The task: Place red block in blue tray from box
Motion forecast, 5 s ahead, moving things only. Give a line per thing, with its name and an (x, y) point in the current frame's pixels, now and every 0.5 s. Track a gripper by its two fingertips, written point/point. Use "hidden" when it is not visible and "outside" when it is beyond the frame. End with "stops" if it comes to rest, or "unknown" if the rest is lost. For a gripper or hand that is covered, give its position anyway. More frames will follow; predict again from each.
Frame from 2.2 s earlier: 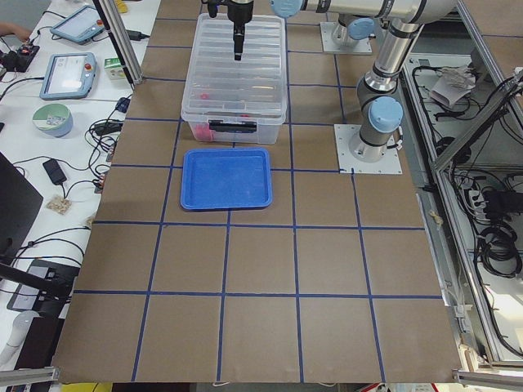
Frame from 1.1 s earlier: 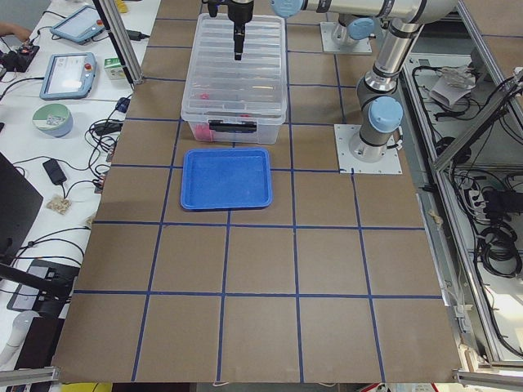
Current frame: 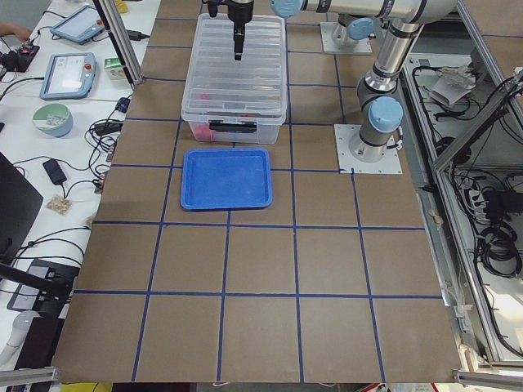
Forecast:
clear plastic box lid: (237, 63) (238, 52) (239, 41) (239, 34) stops
robot's left gripper: (238, 61)/(238, 44) (238, 60)/(238, 44) (238, 60)/(238, 44) (238, 60)/(238, 44) (238, 61)/(238, 44) (237, 60)/(238, 44) (239, 61)/(239, 44) (240, 75)/(239, 60) (243, 101)/(242, 85) (246, 108)/(243, 92) (248, 114)/(245, 98)
robot's right gripper: (245, 25)/(246, 13) (245, 21)/(246, 10) (244, 10)/outside (244, 4)/outside (246, 2)/outside outside outside outside outside stops

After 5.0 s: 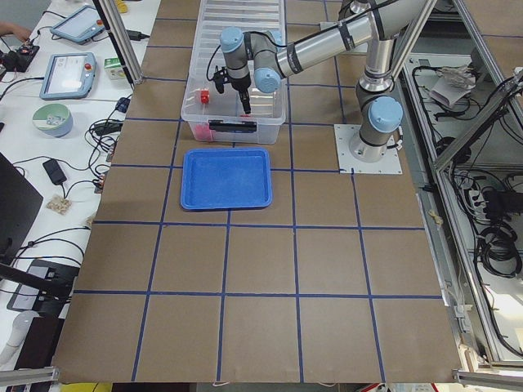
red block: (244, 118) (244, 118) (244, 118) hidden hidden hidden hidden hidden (229, 94) (225, 129) (222, 164)
robot's left gripper: (248, 113)/(245, 97) (251, 121)/(248, 105) (252, 125)/(250, 109) (249, 127)/(251, 110) (248, 129)/(253, 113) (250, 129)/(253, 118) (246, 125)/(248, 119) (241, 117)/(243, 111) (237, 101)/(238, 95) (236, 132)/(236, 125) (230, 171)/(230, 163)

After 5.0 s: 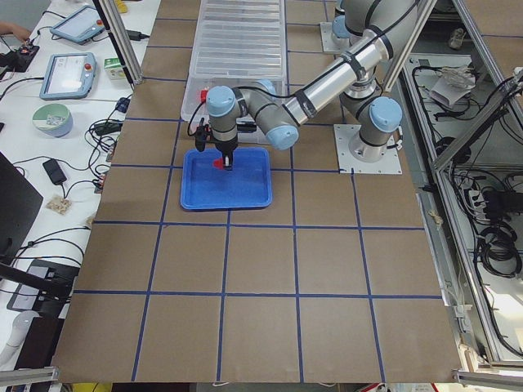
red block: (221, 163) (223, 175) (225, 179) (227, 183) stops
clear plastic box lid: (239, 30) (239, 30) (239, 37) (238, 45) (238, 52) (237, 58) stops
robot's left gripper: (230, 170)/(230, 162) (231, 182)/(231, 175) (230, 179)/(230, 161) (231, 128)/(234, 108) (238, 77)/(243, 61) (245, 70)/(248, 53) stops
robot's right gripper: outside outside outside (248, 4)/outside (247, 13)/(245, 3) (245, 14)/(243, 5) (239, 1)/outside outside stops

